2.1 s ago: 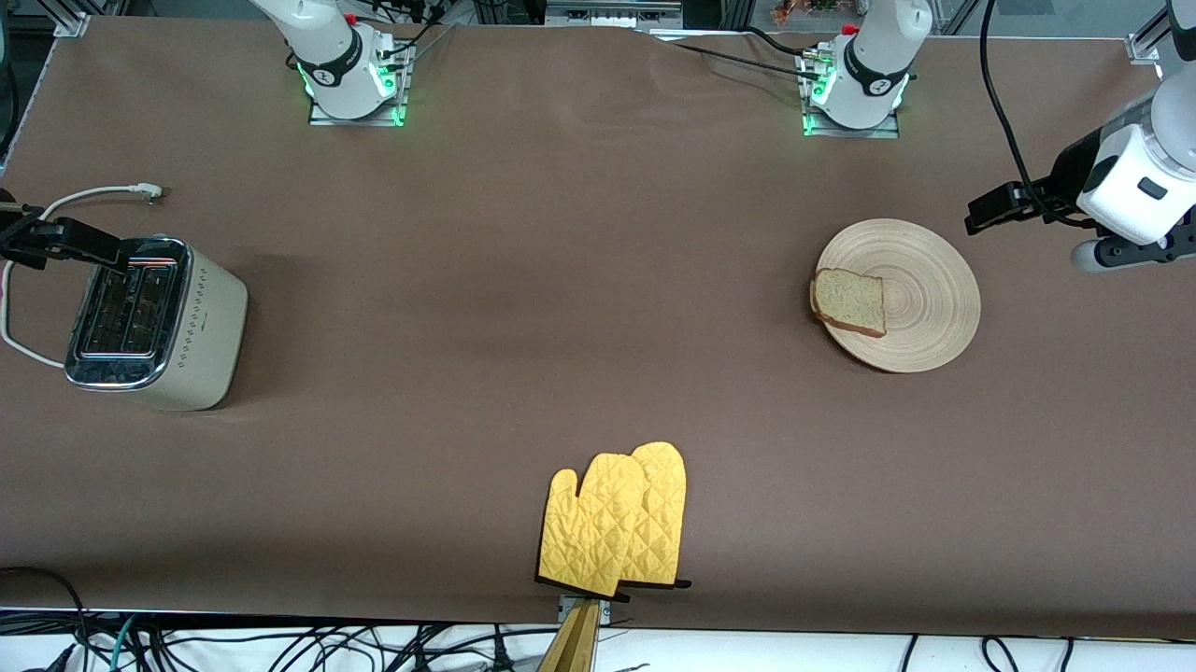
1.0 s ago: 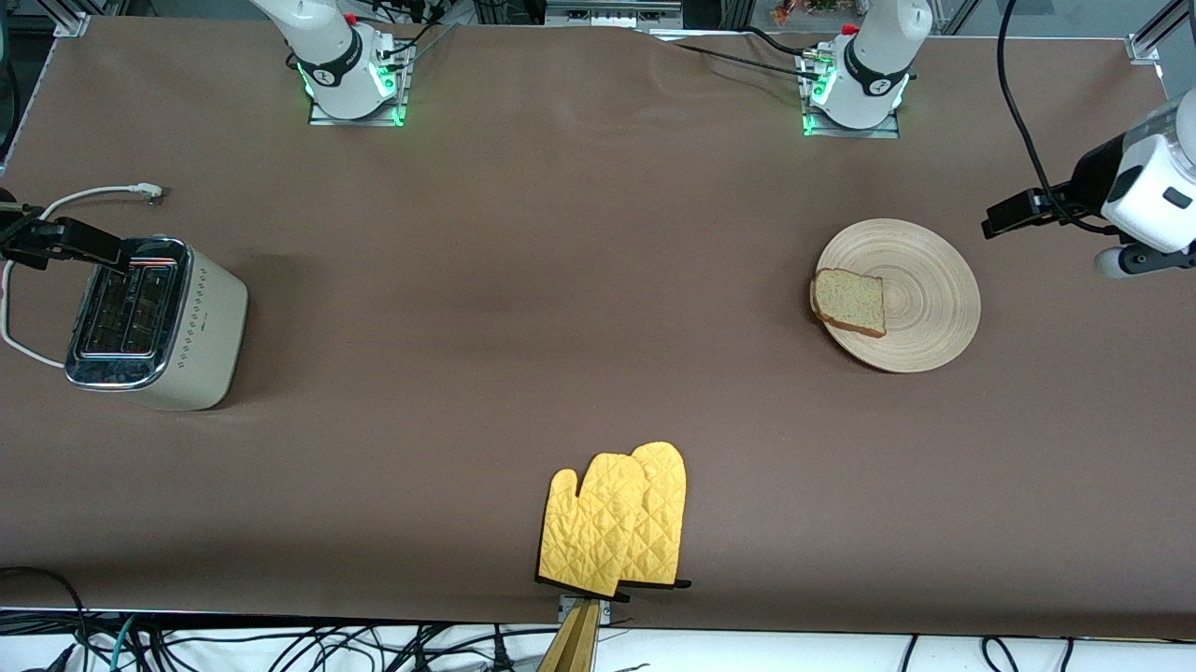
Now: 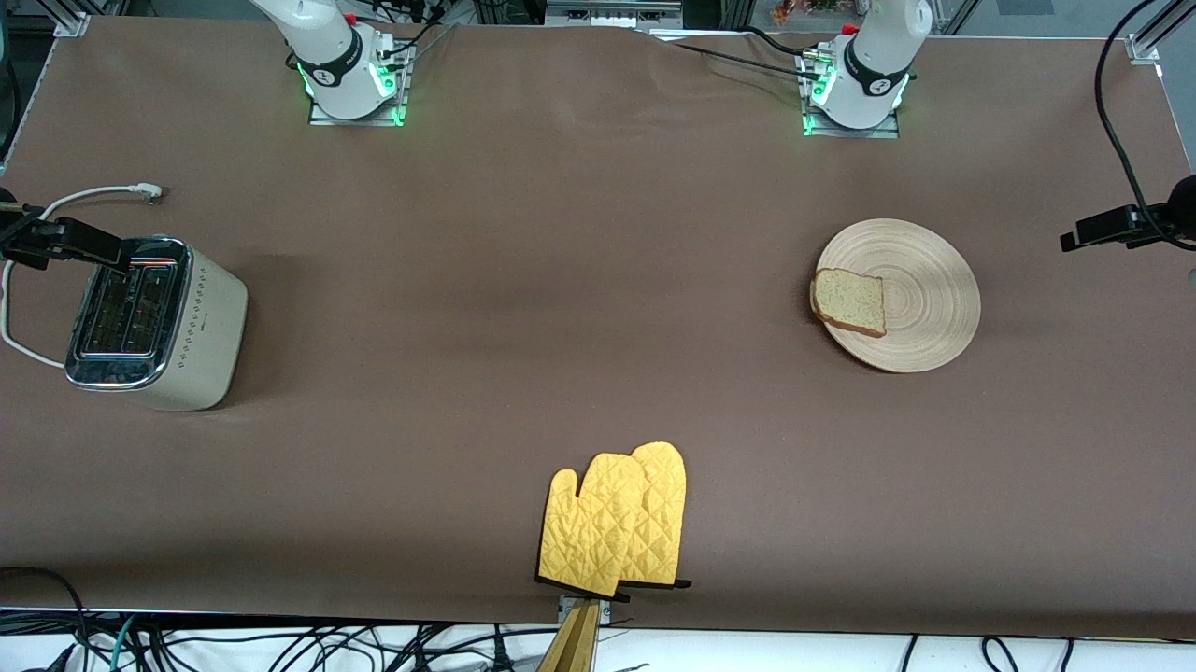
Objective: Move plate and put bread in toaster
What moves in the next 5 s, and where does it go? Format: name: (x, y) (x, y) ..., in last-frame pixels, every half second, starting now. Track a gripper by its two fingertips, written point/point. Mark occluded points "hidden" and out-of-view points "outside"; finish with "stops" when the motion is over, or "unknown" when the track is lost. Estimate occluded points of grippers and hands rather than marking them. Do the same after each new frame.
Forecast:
round wooden plate: (899, 295) (899, 295) (899, 295) (899, 295) (899, 295) (899, 295) (897, 293) (881, 290) (826, 297) (750, 306) (656, 305)
slice of bread: (848, 301) (848, 301) (848, 301) (848, 301) (848, 301) (848, 301) (847, 297) (832, 291) (776, 293) (699, 298) (604, 299)
robot's left gripper: (1063, 243)/(1123, 240) (1077, 244)/(1123, 254) (1048, 261)/(1074, 281) (1009, 279)/(1024, 299) (971, 287)/(980, 306) (948, 290)/(953, 302) (940, 292)/(941, 295) (929, 291)/(930, 294) (879, 308)/(880, 310) (812, 318)/(813, 319) (705, 319)/(706, 321)

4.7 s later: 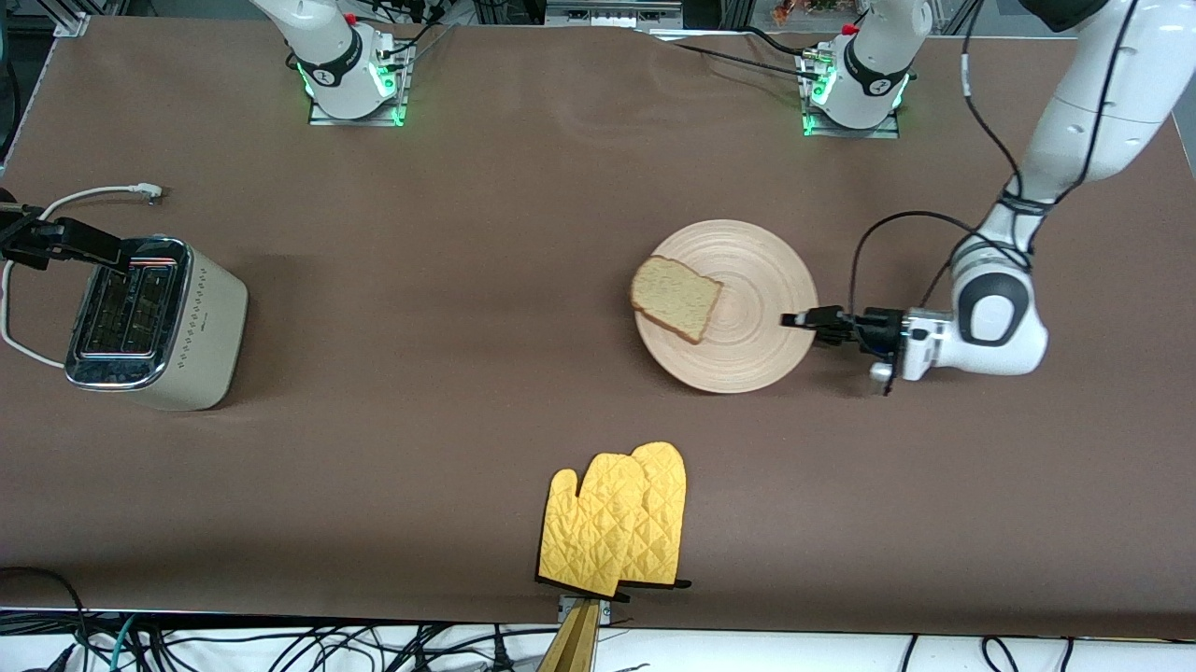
round wooden plate: (727, 306) (622, 304) (583, 303) (553, 303) stops
slice of bread: (675, 297) (570, 300) (532, 303) (504, 303) stops
robot's left gripper: (781, 319)/(782, 321) (674, 316)/(675, 317) (614, 302)/(617, 303) (606, 307)/(608, 308) (616, 316)/(630, 323) (736, 337)/(750, 348) (817, 288)/(847, 302) (892, 242)/(943, 253) (984, 225)/(1058, 233) (1005, 235)/(1081, 240) (1004, 238)/(1075, 233)
robot's right gripper: (48, 262)/(123, 265) (48, 262)/(123, 265) (47, 262)/(122, 265) (50, 263)/(125, 266) (80, 278)/(154, 278) (144, 284)/(212, 277) (291, 305)/(349, 312) (378, 300)/(429, 314) (429, 282)/(475, 301) (443, 274)/(486, 294) (443, 267)/(486, 288)

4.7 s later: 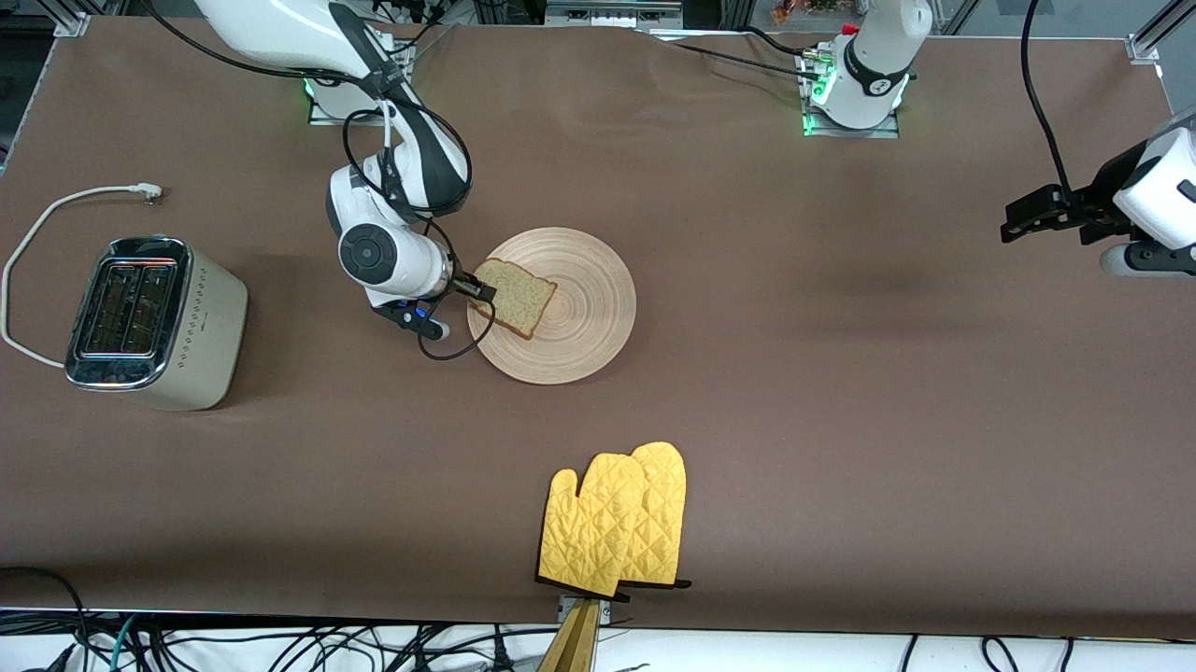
slice of bread: (510, 297) (511, 296) (511, 296) (507, 297) (473, 308) (382, 300) (273, 286) (138, 264) (65, 278) (70, 294) (70, 299)
robot's right gripper: (442, 270)/(485, 290) (446, 267)/(486, 286) (469, 271)/(482, 276) (478, 273)/(479, 274) (459, 282)/(460, 282) (361, 284)/(362, 284) (212, 264)/(213, 264) (67, 238)/(69, 238) outside (5, 273)/(7, 273) (4, 282)/(6, 282)

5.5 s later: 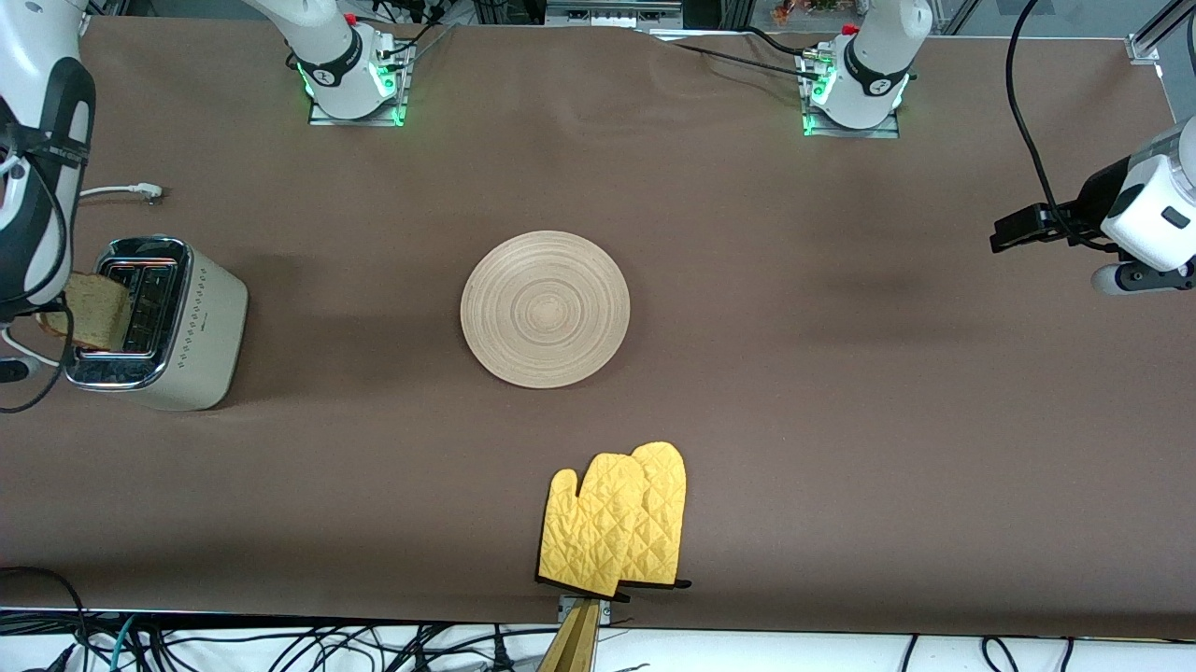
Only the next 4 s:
robot's right gripper: (45, 303)/(47, 302) (94, 322)/(96, 322) (84, 333)/(120, 333) outside/(71, 344) (5, 342)/(88, 338) (105, 342)/(181, 336) (141, 298)/(211, 295) (87, 258)/(158, 259) (112, 246)/(181, 245)

